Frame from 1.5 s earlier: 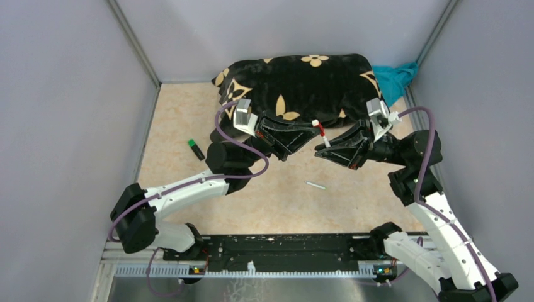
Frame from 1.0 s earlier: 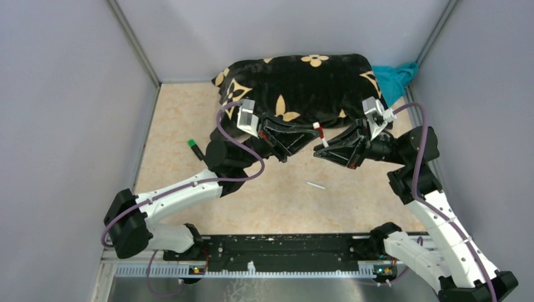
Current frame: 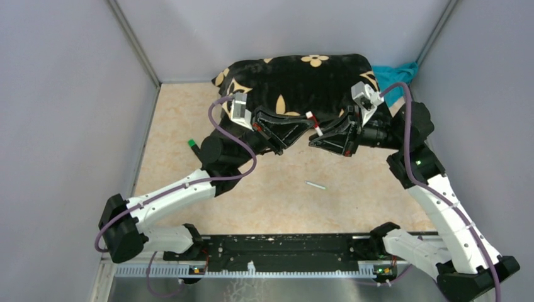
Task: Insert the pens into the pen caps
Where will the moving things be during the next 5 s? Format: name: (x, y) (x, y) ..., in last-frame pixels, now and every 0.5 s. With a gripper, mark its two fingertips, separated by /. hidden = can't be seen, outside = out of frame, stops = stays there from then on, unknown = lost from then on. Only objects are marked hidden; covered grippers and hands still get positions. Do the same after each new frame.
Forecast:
red pen cap: (312, 118) (311, 124) (309, 130) (302, 141) (275, 142) hidden hidden hidden hidden hidden hidden
white pen with red tip: (319, 130) (316, 135) (314, 141) (307, 151) (279, 151) hidden hidden hidden hidden (249, 177) (249, 177)
robot's left gripper: (318, 126)/(318, 126) (322, 121)/(322, 121) (306, 137)/(314, 147) (270, 139)/(288, 145) (250, 141)/(270, 145) (236, 143)/(257, 143) (231, 140)/(254, 142) (230, 139)/(254, 141) (230, 138)/(254, 141) (232, 139)/(255, 140) (239, 145)/(261, 145)
robot's right gripper: (308, 138)/(308, 137) (308, 135)/(308, 134) (305, 144)/(305, 143) (303, 161)/(303, 160) (277, 163)/(278, 163) (250, 165)/(251, 165) (245, 170)/(245, 169) (245, 170)/(246, 169) (243, 168)/(245, 167) (238, 171)/(243, 169) (245, 163)/(248, 159)

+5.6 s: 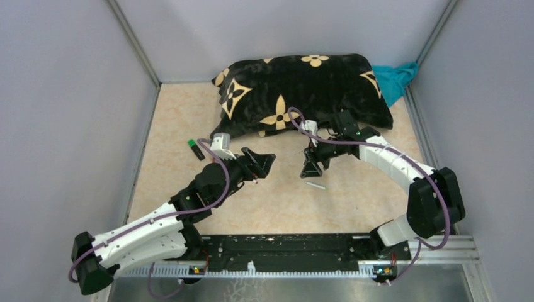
white pen with green tip: (316, 185) (316, 185) (316, 185) (316, 185) (317, 184) (320, 176) (313, 163) stops
robot's left gripper: (256, 156)/(274, 154) (263, 161)/(281, 160) (264, 162)/(282, 161) (264, 162)/(282, 161) (265, 164)/(282, 162) (271, 164)/(285, 164) (276, 156)/(288, 158) (282, 155)/(293, 156) (286, 153)/(295, 155) (294, 153)/(303, 154) (305, 157)/(309, 157)
robot's right gripper: (300, 176)/(303, 166) (316, 189)/(322, 179) (317, 188)/(320, 182) (317, 187)/(318, 183) (320, 184)/(320, 184) (324, 182)/(324, 182) (316, 165)/(316, 165) stops

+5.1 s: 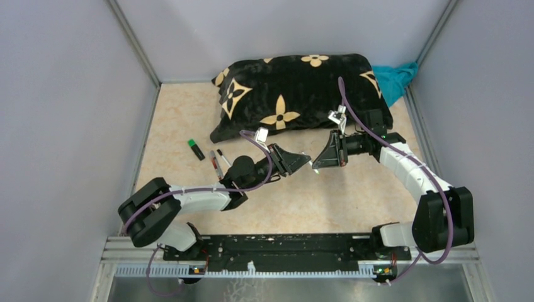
white pen with green tip: (312, 164) (312, 165) (315, 163) (316, 163) (318, 161) (321, 153) (340, 147) (339, 151) (335, 140) (331, 141) (316, 148)
lime green pen cap: hidden hidden (329, 149) (329, 149) (329, 149) (329, 149) (329, 149) (329, 149) (329, 149) (329, 149) (317, 156)
robot's left gripper: (308, 157)/(310, 157) (312, 157)/(312, 157) (313, 153)/(313, 153) (314, 152)/(314, 152) (319, 152)/(319, 152) (310, 145)/(314, 147) (301, 144)/(310, 144) (303, 156)/(311, 154) (289, 156)/(298, 153) (283, 149)/(296, 146) (282, 150)/(294, 147)
robot's right gripper: (312, 165)/(312, 165) (313, 168)/(312, 166) (315, 177)/(313, 170) (315, 174)/(313, 168) (313, 167)/(313, 167) (318, 164)/(318, 163) (339, 155)/(340, 155) (339, 158)/(339, 158) (335, 146)/(336, 145) (332, 145)/(333, 145) (318, 156)/(319, 155)

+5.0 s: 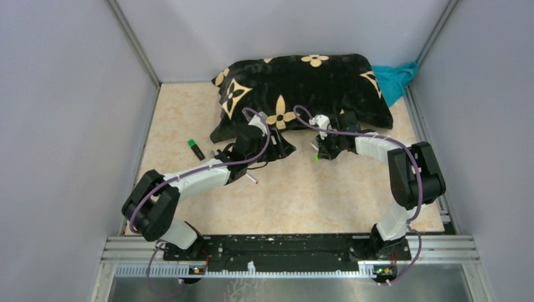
white pen with green tip: (316, 148) (310, 148) (332, 142) (343, 142) stops
lime green pen cap: (317, 156) hidden (317, 156) (317, 156) (319, 155) (320, 157) (320, 158) (320, 157) (311, 162) (301, 167) (292, 172)
robot's left gripper: (282, 150)/(294, 147) (284, 154)/(295, 151) (295, 151)/(307, 148) (310, 151)/(323, 150) (317, 150)/(326, 150) (311, 154)/(320, 154) (310, 159)/(321, 156) (316, 156)/(324, 153) (317, 157)/(321, 155) (315, 156)/(317, 156) (289, 168)/(291, 169)
robot's right gripper: (318, 156)/(319, 155) (311, 157)/(311, 156) (332, 149)/(332, 149) (341, 150)/(342, 150) stops

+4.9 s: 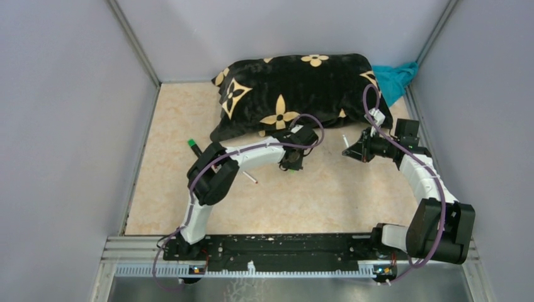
white pen with green tip: (346, 143) (346, 143) (346, 143) (346, 142) (347, 138) (350, 132) (349, 142) (330, 152) (327, 145) stops
lime green pen cap: (293, 171) (285, 174) (285, 174) (283, 174) hidden hidden (307, 125) (315, 122) stops
robot's left gripper: (292, 167)/(293, 167) (280, 169)/(287, 170) (281, 169)/(288, 169) (280, 173)/(286, 173) (282, 173)/(282, 173) (299, 143)/(299, 143) (309, 124)/(309, 124) (317, 121)/(317, 121) stops
robot's right gripper: (344, 152)/(344, 151) (344, 152)/(344, 151) (344, 152)/(344, 151) (344, 152)/(344, 151) (343, 152)/(344, 152) (348, 140)/(348, 139) (343, 147)/(343, 146) (323, 156)/(323, 155) (321, 147)/(321, 146) (319, 148)/(319, 147) (320, 152)/(320, 151)

